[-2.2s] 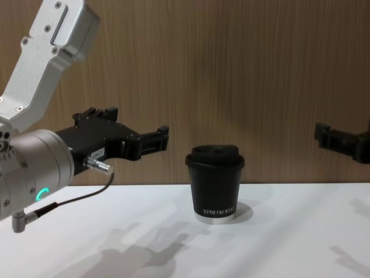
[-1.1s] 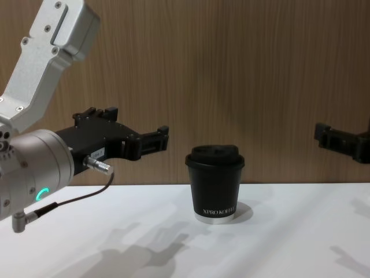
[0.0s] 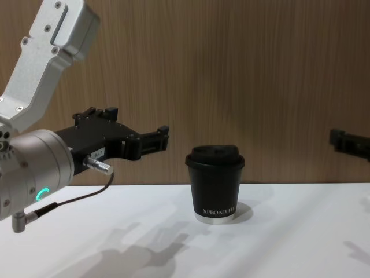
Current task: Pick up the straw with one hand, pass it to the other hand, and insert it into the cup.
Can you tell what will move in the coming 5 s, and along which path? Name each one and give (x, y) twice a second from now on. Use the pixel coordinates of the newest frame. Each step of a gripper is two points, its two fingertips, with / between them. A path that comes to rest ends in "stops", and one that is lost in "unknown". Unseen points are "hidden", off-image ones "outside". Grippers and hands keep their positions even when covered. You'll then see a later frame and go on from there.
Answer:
right gripper: (334, 137)/(369, 119) (360, 153)/(369, 133) outside outside outside outside outside outside outside outside outside

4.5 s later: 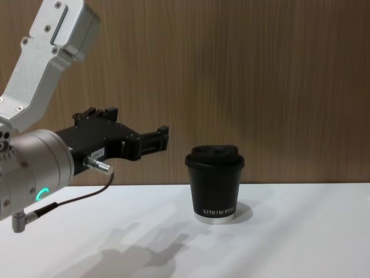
white straw: hidden hidden hidden (362, 199) (362, 188) (360, 175) (350, 152) (340, 130) (324, 117) (300, 118) (276, 119)

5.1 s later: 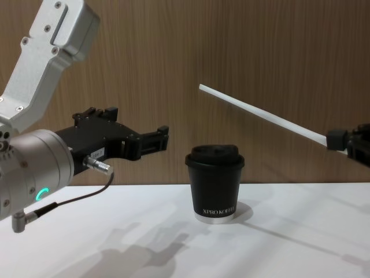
white straw: (273, 118) (266, 116) stops
left gripper: (165, 131)/(113, 112) (166, 131)/(115, 112) (184, 118)/(134, 104) (191, 108)/(146, 110) (199, 99)/(159, 115) (206, 89)/(172, 121) (222, 85)/(193, 121) (229, 77)/(204, 113) (227, 78)/(209, 105) (219, 86)/(215, 94) (217, 89)/(215, 92)
right gripper: (331, 142)/(334, 137) (324, 141)/(327, 135) (322, 141)/(325, 135) stops

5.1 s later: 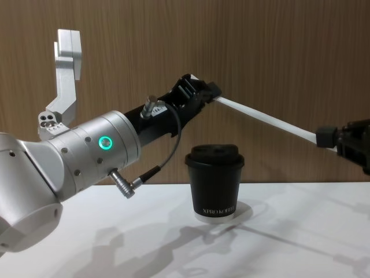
white straw: (263, 117) (260, 127) (254, 130) (246, 122) (238, 114) (228, 109) (224, 108) (217, 105) (214, 95) (209, 79) (207, 67)
left gripper: (217, 90)/(215, 93) (216, 90)/(215, 93) (216, 85)/(214, 88) (214, 74)/(212, 76) (212, 62)/(210, 65) (208, 54)/(206, 57) (207, 53)/(205, 55) (202, 50)/(200, 52) (203, 39)/(200, 41) (203, 22)/(200, 24) (205, 10)/(202, 12)
right gripper: (321, 140)/(324, 134) (314, 144)/(323, 131) (309, 147)/(324, 129) (307, 150)/(327, 126) (304, 153)/(330, 123) stops

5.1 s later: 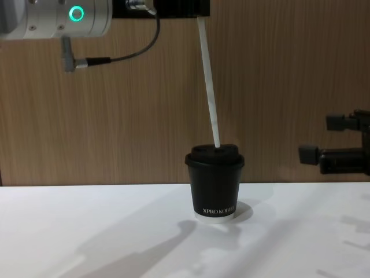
white straw: (207, 64) (206, 63) (203, 67) (202, 70) (201, 73) (200, 76) (198, 78) (199, 86) (200, 98) (198, 131) (196, 149)
left gripper: (206, 8)/(203, 9) (207, 7)/(204, 9) (206, 13)/(203, 15) (206, 17)/(203, 19) (205, 22)/(202, 23) (204, 25)/(201, 26) (203, 27)/(200, 28) (203, 35)/(200, 36) (205, 47)/(202, 49) (215, 57)/(196, 55) (223, 61)/(193, 57)
right gripper: (304, 155)/(331, 122) (304, 155)/(331, 122) (304, 155)/(331, 122) (304, 155)/(331, 122) (304, 155)/(331, 122) (304, 155)/(331, 122) (304, 155)/(331, 122) (304, 155)/(331, 122) (304, 155)/(331, 122) (304, 155)/(331, 122) (304, 144)/(332, 114)

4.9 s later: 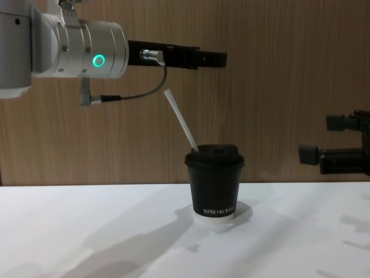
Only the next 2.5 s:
left gripper: (223, 60)/(193, 56) (224, 65)/(191, 60) (222, 64)/(186, 60) (230, 56)/(188, 51) (234, 51)/(191, 44) (236, 48)/(192, 42)
right gripper: (304, 155)/(331, 122) (305, 103)/(336, 79) (306, 31)/(343, 25) (278, 5)/(300, 4) outside outside

